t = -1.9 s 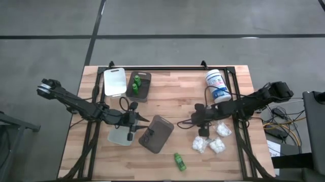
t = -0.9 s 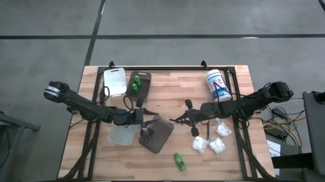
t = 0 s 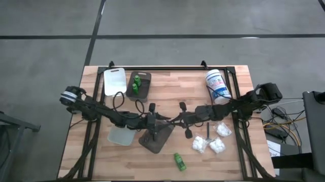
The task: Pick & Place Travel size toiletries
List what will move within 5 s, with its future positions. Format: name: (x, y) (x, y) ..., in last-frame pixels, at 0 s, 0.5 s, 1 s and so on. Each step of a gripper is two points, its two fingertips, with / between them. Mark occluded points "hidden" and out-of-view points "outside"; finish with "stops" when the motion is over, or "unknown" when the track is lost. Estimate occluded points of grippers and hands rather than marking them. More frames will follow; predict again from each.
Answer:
dark blue disposable razor: (168, 122) (168, 122) (168, 122) (168, 122) (163, 121) (151, 124) (138, 126) (127, 125) hidden hidden (129, 122)
robot's left gripper: (171, 118)/(172, 123) (171, 118)/(171, 123) (169, 119)/(169, 121) (169, 120)/(169, 121) (163, 118)/(163, 120) (151, 120)/(151, 121) (139, 123)/(139, 124) (129, 122)/(129, 123) (126, 121)/(126, 123) (126, 122)/(126, 123) (127, 118)/(127, 122)

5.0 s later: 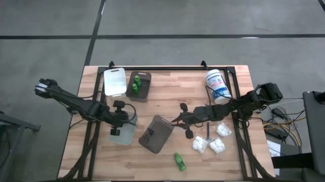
bag of cotton balls: (223, 129) (223, 129) (223, 129) (223, 129) (223, 129) (225, 131) (227, 133) stops
robot's left gripper: (127, 118)/(127, 122) (128, 118)/(127, 123) (131, 119)/(131, 124) (138, 121)/(138, 125) (139, 121)/(139, 126) (139, 121)/(139, 126) (139, 121)/(139, 126) (139, 121)/(139, 126) (144, 122)/(143, 126) (151, 117)/(151, 122) (161, 112)/(162, 117)
robot's right gripper: (171, 125)/(171, 122) (171, 124)/(171, 123) (178, 125)/(177, 121) (192, 124)/(190, 118) (198, 115)/(196, 111) (199, 116)/(197, 111) (199, 117)/(199, 115) (194, 118)/(193, 117) (184, 116)/(183, 115) (177, 112)/(177, 112) (172, 112)/(172, 111)

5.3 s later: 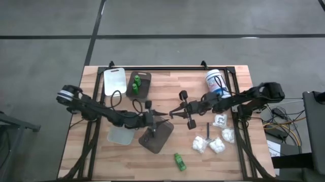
dark blue disposable razor: (172, 115) (171, 118) (171, 118) (170, 118) (165, 118) (153, 122) (142, 127) (134, 131) (128, 132) stops
robot's left gripper: (168, 114)/(169, 119) (170, 114)/(171, 119) (171, 115)/(171, 118) (171, 117)/(171, 118) (165, 118)/(165, 119) (151, 125)/(151, 126) (136, 131)/(136, 132) (127, 133)/(127, 134) (122, 131)/(122, 132) stops
robot's right gripper: (170, 114)/(170, 113) (171, 117)/(171, 116) (172, 117)/(172, 116) (171, 118)/(171, 116) (174, 123)/(172, 117) (182, 125)/(179, 118) (184, 125)/(182, 120) stops

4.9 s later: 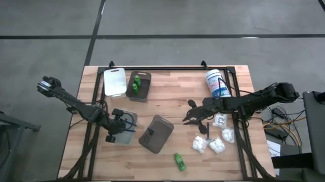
robot's left gripper: (123, 129)/(123, 131) (123, 129)/(123, 131) (125, 129)/(124, 132) (129, 131)/(129, 134) (140, 136)/(139, 138) (144, 133)/(144, 136) (147, 135)/(147, 138) (151, 137)/(150, 139) stops
robot's right gripper: (183, 124)/(182, 122) (184, 125)/(182, 121) (184, 125)/(182, 121) (184, 126)/(182, 121) (184, 126)/(183, 121) (188, 127)/(188, 123) (202, 129)/(202, 127) (213, 129)/(213, 128) (215, 123)/(216, 122) (215, 124)/(217, 121) (219, 123)/(221, 120)

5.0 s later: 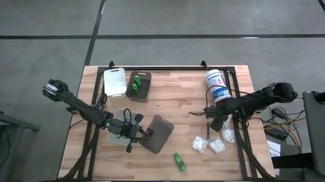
clear bag of white toiletries: (225, 120) (224, 120) (220, 119) (210, 117) (196, 115) (182, 113) (175, 112) (172, 115) (170, 121) (169, 124) (168, 127)
robot's left gripper: (152, 137)/(151, 140) (152, 137)/(151, 140) (152, 137)/(151, 140) (152, 137)/(151, 140) (152, 137)/(151, 140) (152, 137)/(151, 139) (153, 132)/(152, 135) (157, 128)/(156, 131) (164, 126)/(163, 129) (162, 127)/(162, 130) (160, 115)/(161, 124)
robot's right gripper: (219, 123)/(221, 120) (219, 122)/(219, 121) (216, 121)/(216, 121) (206, 120)/(206, 120) (192, 120)/(192, 120) (180, 118)/(180, 118) (175, 115)/(175, 115) (175, 117)/(175, 117) (170, 126)/(170, 126) (170, 129)/(170, 129) (170, 130)/(170, 130)

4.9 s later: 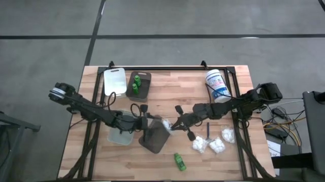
clear bag of white toiletries: (168, 126) (169, 127) (168, 127) (168, 127) (167, 126) (163, 123) (156, 112) (149, 102) (142, 88) (135, 79) (129, 77)
robot's left gripper: (161, 120)/(161, 127) (163, 119)/(163, 129) (165, 122)/(165, 130) (165, 126)/(165, 127) (165, 126)/(165, 126) (160, 121)/(160, 122) (154, 111)/(154, 112) (147, 100)/(147, 100) (139, 86)/(140, 86) (130, 76)/(131, 76) (123, 72)/(123, 72)

